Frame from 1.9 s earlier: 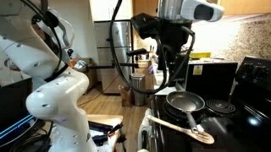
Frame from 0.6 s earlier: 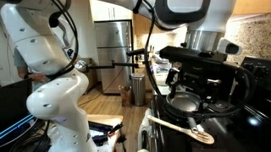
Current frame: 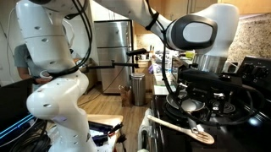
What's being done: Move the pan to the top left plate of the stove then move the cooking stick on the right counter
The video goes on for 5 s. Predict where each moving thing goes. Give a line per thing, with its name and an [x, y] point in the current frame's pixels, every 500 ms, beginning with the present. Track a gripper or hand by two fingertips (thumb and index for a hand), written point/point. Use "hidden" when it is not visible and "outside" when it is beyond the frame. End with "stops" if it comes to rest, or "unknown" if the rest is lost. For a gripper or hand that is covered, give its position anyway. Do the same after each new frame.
human hand on the left: [47, 78]/[50, 81] [41, 77]/[44, 80] [16, 72]/[20, 76] [15, 73]/[19, 76] [15, 74]/[19, 77] [15, 75]/[19, 78] [16, 74]/[20, 77] [17, 74]/[21, 77] [18, 73]/[22, 76] [19, 72]/[24, 76] [23, 72]/[28, 75]
gripper: [206, 121]/[180, 111] [215, 125]/[188, 115] [215, 125]/[189, 116] [204, 125]/[182, 115] [200, 126]/[178, 117] [200, 129]/[179, 121] [195, 128]/[181, 123] [190, 127]/[185, 125] [188, 125]/[186, 124] [191, 126]/[183, 123] [198, 119]/[180, 114]

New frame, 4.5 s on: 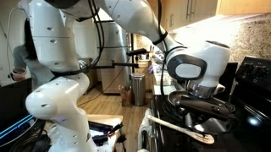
human hand on the left: [19, 72]/[24, 76] [23, 72]/[28, 75] [28, 72]/[33, 75] [31, 71]/[36, 75] [30, 71]/[35, 75] [29, 71]/[34, 74] [28, 70]/[32, 74] stops
gripper: [192, 126]/[182, 122] [198, 118]/[180, 113] [197, 116]/[179, 111] [194, 118]/[178, 114] [190, 118]/[182, 116] [185, 119]/[185, 119] [190, 119]/[185, 117] [196, 118]/[183, 114] [199, 119]/[182, 113] [194, 119]/[185, 116] [192, 119]/[187, 117]

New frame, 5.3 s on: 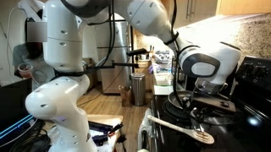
gray frying pan: [188, 105] [194, 103] [202, 102] [210, 102] [215, 103] [218, 103] [221, 103] [216, 103] stops
human hand on the left: [25, 68]/[30, 73] [27, 68]/[32, 73] [30, 67]/[35, 73] [33, 67]/[38, 73] [35, 68]/[40, 73] [37, 69]/[42, 74] [38, 70]/[43, 75] [39, 72]/[44, 77] stops
gripper: [192, 118]/[187, 117] [199, 115]/[194, 114] [207, 115]/[202, 113] [216, 115]/[210, 113] [223, 114]/[217, 112] [225, 115]/[219, 113] [230, 115]/[224, 113] [223, 115]/[218, 113] [218, 115]/[213, 113] stops

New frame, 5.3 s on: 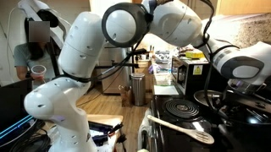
human hand on the left: [39, 71]/[43, 76] [39, 69]/[44, 75] [39, 69]/[44, 75] [40, 69]/[45, 75] [38, 67]/[43, 73] [33, 61]/[38, 67] [27, 58]/[33, 64] [23, 60]/[28, 65] [18, 62]/[24, 67] stops
gripper: [221, 116]/[215, 114] [221, 116]/[216, 114] [223, 116]/[217, 114] [225, 117]/[220, 115] [230, 118]/[221, 115] [239, 118]/[219, 112] [249, 109]/[225, 104] [242, 94]/[217, 89] [218, 101]/[196, 95] [207, 103]/[186, 97] [206, 108]/[185, 100]

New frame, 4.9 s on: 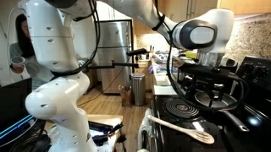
slotted wooden spoon: [184, 130] [184, 130] [184, 130] [184, 130] [184, 130] [184, 130] [183, 129] [181, 125] [181, 123] [172, 112] [167, 106]
human hand on the left: [18, 62]/[22, 68] [27, 62]/[33, 67] [30, 66]/[36, 72] [27, 70]/[33, 75] [26, 71]/[33, 76] [27, 69]/[33, 75] [27, 69]/[33, 74] [22, 66]/[28, 72] [13, 63]/[18, 68] [16, 65]/[21, 69] [7, 65]/[11, 69]
gripper: [209, 108]/[187, 100] [188, 109]/[173, 100] [184, 113]/[173, 103] [166, 122]/[163, 111] [156, 126]/[157, 114] [160, 130]/[160, 118] [160, 127]/[160, 120] [160, 125]/[160, 122] [159, 125]/[158, 121] [155, 116]/[152, 113] [155, 113]/[152, 110]

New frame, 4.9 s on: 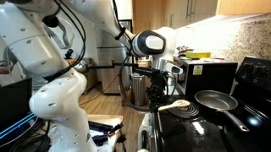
slotted wooden spoon: [167, 107] [168, 102] [170, 97] [168, 94] [166, 92] [164, 91] [164, 89] [163, 88] [163, 89] [163, 90] [163, 91]
human hand on the left: [5, 65]/[10, 70] [17, 64]/[22, 68] [29, 62]/[34, 66] [15, 65]/[20, 69] [32, 62]/[38, 65] [41, 61]/[46, 64] [43, 59]/[48, 61] [45, 62]/[49, 64] stops
gripper: [155, 112]/[152, 110] [163, 110]/[159, 109] [170, 102]/[165, 101] [171, 99]/[167, 99] [169, 95]/[165, 96] [166, 93]/[163, 94] [166, 89]/[163, 89] [165, 87]/[162, 87] [163, 92]/[160, 92] [163, 93]/[160, 93] [166, 93]/[159, 93]

